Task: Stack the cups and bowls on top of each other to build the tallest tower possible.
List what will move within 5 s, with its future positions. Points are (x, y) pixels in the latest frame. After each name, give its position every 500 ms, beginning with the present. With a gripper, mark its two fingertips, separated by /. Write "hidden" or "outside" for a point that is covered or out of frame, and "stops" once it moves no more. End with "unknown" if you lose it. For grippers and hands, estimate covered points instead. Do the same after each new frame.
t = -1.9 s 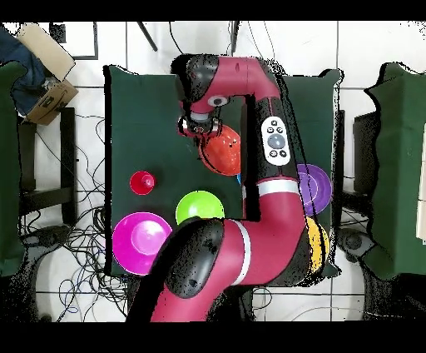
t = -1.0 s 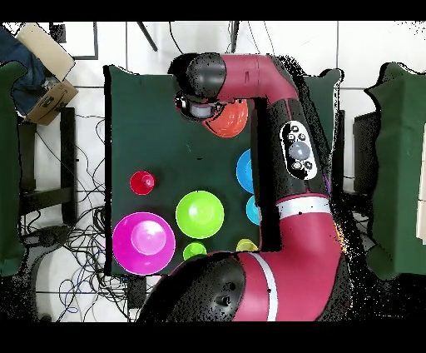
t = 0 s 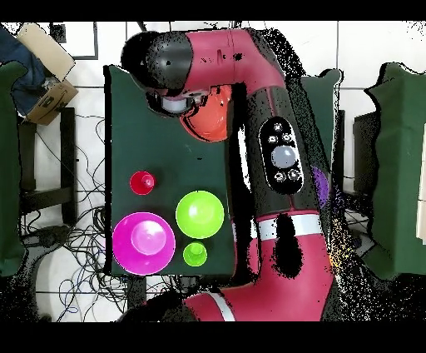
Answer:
red bowl: (208, 111) (211, 104) (216, 92) (221, 92) (216, 88) (211, 85) (213, 94) (227, 125) (231, 145) (233, 171) (240, 185)
gripper: (181, 101)/(181, 101) (184, 96)/(184, 96) (193, 83)/(193, 83) (201, 85)/(201, 85) (196, 82)/(196, 82) (188, 76)/(188, 76) (188, 86)/(188, 86) (198, 119)/(198, 119) (198, 138)/(198, 138) (199, 162)/(199, 162) (211, 181)/(211, 181)

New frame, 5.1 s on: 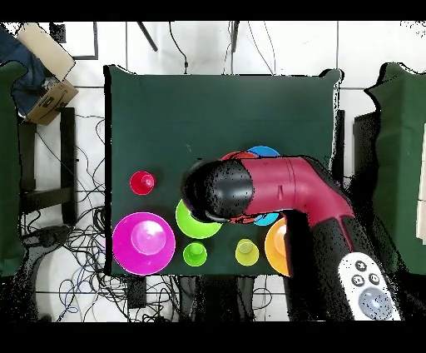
red bowl: (240, 186) (250, 200) (260, 205) (270, 207) (271, 205) (265, 198) (261, 198) (262, 199) (264, 191) (267, 175) (271, 168)
gripper: (215, 185)/(215, 185) (222, 200)/(222, 200) (232, 204)/(232, 204) (244, 205)/(244, 205) (247, 204)/(247, 204) (241, 198)/(241, 198) (238, 200)/(238, 200) (240, 199)/(240, 199) (241, 190)/(241, 190) (243, 172)/(243, 172) (248, 166)/(248, 166)

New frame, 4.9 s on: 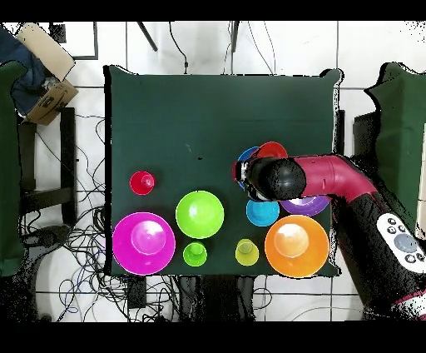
red bowl: (271, 169) (272, 167) (264, 169) (260, 170) stops
gripper: (248, 166)/(248, 166) (250, 164)/(250, 164) (244, 163)/(256, 163) (240, 165)/(254, 166) (238, 165)/(252, 165) (239, 157)/(254, 157) (246, 139)/(263, 140) (245, 130)/(263, 131) (242, 131)/(260, 132) (235, 138)/(252, 138) (230, 140)/(247, 140)

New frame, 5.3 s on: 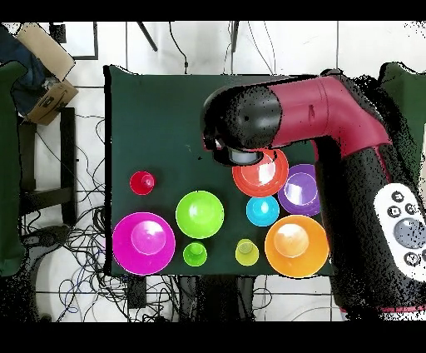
gripper: (226, 139)/(243, 139) (221, 137)/(238, 137) (219, 139)/(236, 138) (219, 139)/(235, 138) (214, 138)/(230, 137) (212, 137)/(227, 136) (210, 141)/(225, 140) (210, 143)/(225, 142) (213, 144)/(227, 143) (222, 144)/(236, 144) (220, 145)/(235, 144)

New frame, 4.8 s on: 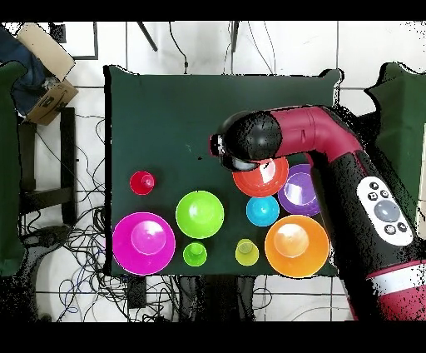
gripper: (222, 145)/(237, 144) (215, 145)/(229, 144) (208, 148)/(222, 147) (208, 149)/(222, 147) (210, 150)/(224, 149) (210, 156)/(223, 154) (211, 157)/(224, 156) (212, 155)/(225, 154) (216, 155)/(231, 154) (213, 146)/(228, 146) (201, 136)/(215, 136)

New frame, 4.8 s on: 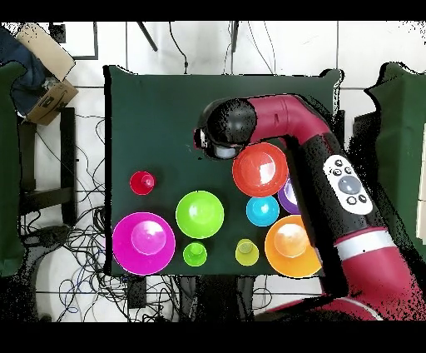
gripper: (205, 140)/(219, 139) (195, 132)/(208, 132) (196, 131)/(210, 132) (211, 121)/(226, 123) (225, 127)/(241, 128) (232, 148)/(248, 149) (224, 163)/(239, 163) (222, 169)/(237, 169) (217, 169)/(231, 169) (215, 172)/(229, 172) (216, 172)/(230, 172)

